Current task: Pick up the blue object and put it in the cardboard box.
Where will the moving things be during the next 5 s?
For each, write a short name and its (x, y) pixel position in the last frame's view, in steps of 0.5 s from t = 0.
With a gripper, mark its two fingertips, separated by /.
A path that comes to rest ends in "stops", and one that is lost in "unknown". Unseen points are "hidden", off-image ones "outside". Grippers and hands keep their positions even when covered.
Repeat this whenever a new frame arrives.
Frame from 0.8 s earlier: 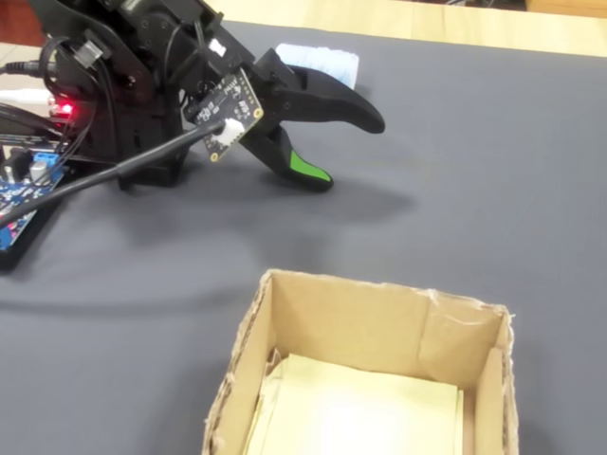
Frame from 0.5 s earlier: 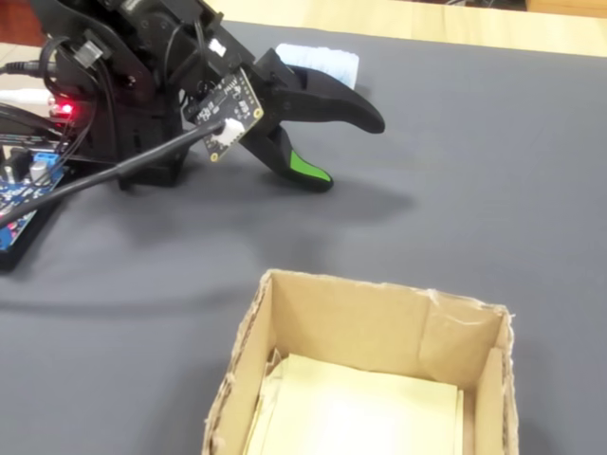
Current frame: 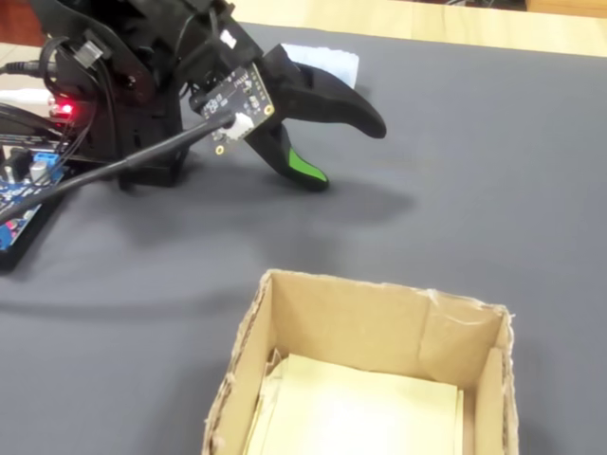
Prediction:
light blue yarn spool: (316, 71) (316, 71) (316, 71) (316, 71) (317, 70) (319, 69) (329, 71) (426, 11) (425, 62) (425, 113) (424, 164)
gripper: (375, 149)/(334, 180) (355, 128)/(310, 152) (379, 17)/(342, 59) outside/(332, 35) (348, 25)/(332, 60) (349, 48)/(339, 79) (358, 51)/(353, 72) outside/(436, 11) outside (601, 32)/(570, 74) (436, 193)/(430, 216)

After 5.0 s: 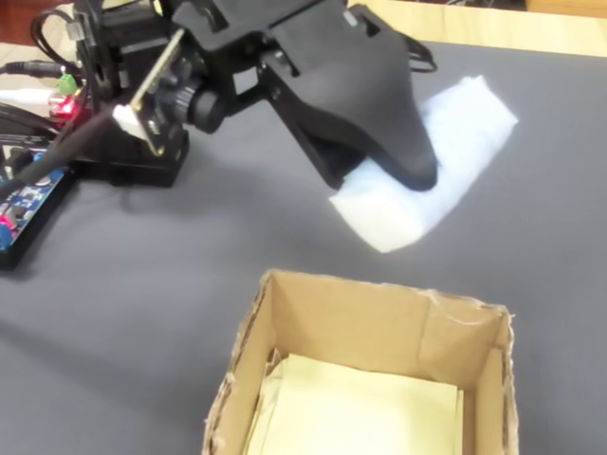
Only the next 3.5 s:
light blue yarn spool: (424, 164) (394, 235) (348, 406) (342, 407) stops
gripper: (436, 193)/(430, 216) (399, 271)/(390, 278) (381, 276)/(373, 286) (510, 57)/(469, 118) (499, 12)/(455, 71) (428, 110)/(388, 145) (389, 136)/(354, 169) (373, 156)/(336, 184)

